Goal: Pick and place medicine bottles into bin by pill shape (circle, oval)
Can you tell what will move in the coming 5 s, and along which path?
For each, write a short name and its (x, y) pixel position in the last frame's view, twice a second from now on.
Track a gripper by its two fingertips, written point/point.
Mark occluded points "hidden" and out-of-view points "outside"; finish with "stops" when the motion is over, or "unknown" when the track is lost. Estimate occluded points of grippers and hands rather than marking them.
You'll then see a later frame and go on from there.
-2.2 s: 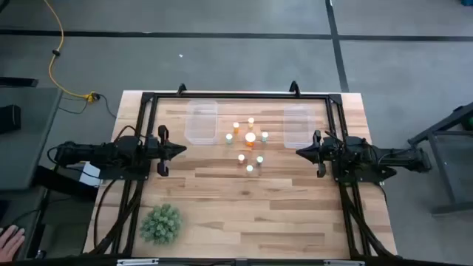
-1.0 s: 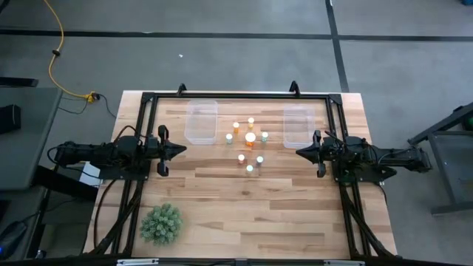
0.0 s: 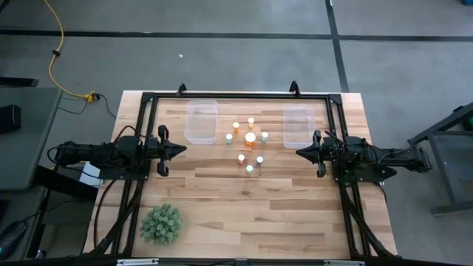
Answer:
robot's left gripper: (186, 148)/(186, 148) (186, 148)/(186, 148) (186, 148)/(186, 148) (186, 148)/(186, 148) (186, 148)/(186, 148) (180, 139)/(180, 140) (190, 141)/(190, 141) (193, 142)/(193, 143) stops
robot's right gripper: (296, 152)/(296, 152) (296, 152)/(295, 152) (296, 152)/(296, 152) (296, 152)/(296, 152) (296, 152)/(296, 152) (296, 152)/(296, 152) (296, 152)/(296, 152) (296, 152)/(296, 152) (307, 147)/(307, 147) (273, 139)/(273, 139) (265, 137)/(268, 130)

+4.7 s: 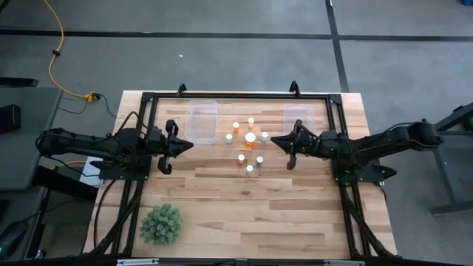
robot's right gripper: (270, 139)/(270, 138) (262, 134)/(269, 126) (260, 135)/(268, 128) (261, 135)/(269, 129) (262, 136)/(270, 130) (263, 137)/(268, 132) (264, 136)/(267, 133) (273, 127)/(277, 123) (292, 119)/(297, 117) stops

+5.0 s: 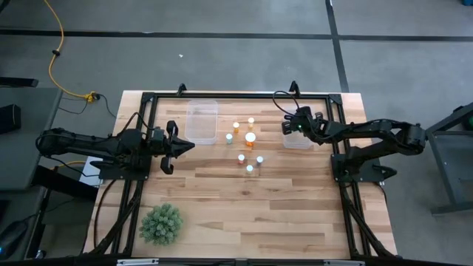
robot's left gripper: (195, 145)/(195, 145) (195, 145)/(195, 145) (195, 145)/(195, 146) (195, 145)/(195, 145) (197, 146)/(197, 146) (219, 142)/(220, 148) (230, 137)/(233, 145) (231, 135)/(234, 143) (229, 130)/(232, 138) (228, 131)/(231, 139) (227, 133)/(230, 141)
robot's right gripper: (292, 118)/(296, 116) (291, 118)/(298, 116) (283, 117)/(289, 113) (269, 148)/(271, 139) stops

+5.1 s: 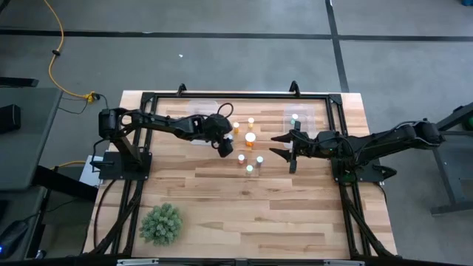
teal pill bottle with white cap: (229, 139) (229, 139) (229, 138) (228, 137) (230, 144) (231, 148) (232, 151) stops
robot's left gripper: (228, 132)/(232, 140) (229, 134)/(231, 139) (229, 135)/(231, 139) (227, 130)/(229, 135) (232, 142)/(233, 147) (233, 145)/(234, 150) stops
robot's right gripper: (269, 148)/(271, 139) (269, 148)/(271, 139) (269, 148)/(271, 139) (266, 150)/(267, 141) (246, 156)/(248, 147) (236, 161)/(238, 149) (231, 161)/(233, 149) (230, 161)/(232, 149) (231, 158)/(232, 151) stops

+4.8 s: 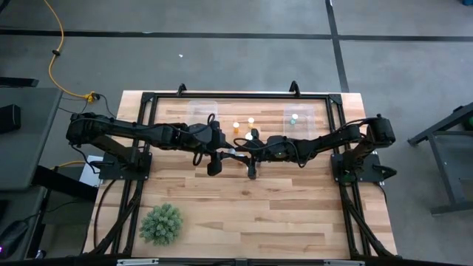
robot's left gripper: (233, 147)/(234, 153) (234, 146)/(235, 153) (233, 142)/(234, 151) (216, 134)/(217, 143) (216, 147)/(217, 155) (226, 152)/(227, 161) (235, 155)/(235, 164) stops

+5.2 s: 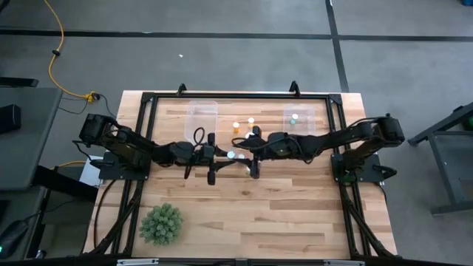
teal pill bottle with white cap: (231, 156) (234, 157) (235, 156) (235, 156) (235, 156) (240, 154) (265, 149) (302, 132) (305, 128) hidden hidden
robot's left gripper: (235, 156)/(235, 161) (236, 156)/(236, 161) (236, 156)/(237, 161) (236, 156)/(237, 161) (236, 156)/(237, 161) (236, 154)/(237, 160) (225, 148)/(226, 157) (215, 143)/(216, 152) stops
robot's right gripper: (233, 159)/(234, 147) (237, 159)/(238, 147) (233, 160)/(235, 149) (232, 160)/(234, 150) (233, 158)/(234, 152) (235, 157)/(236, 152) (262, 149)/(263, 144) (295, 128)/(299, 124) (296, 120)/(300, 118) (292, 123)/(295, 121) (292, 123)/(296, 121)

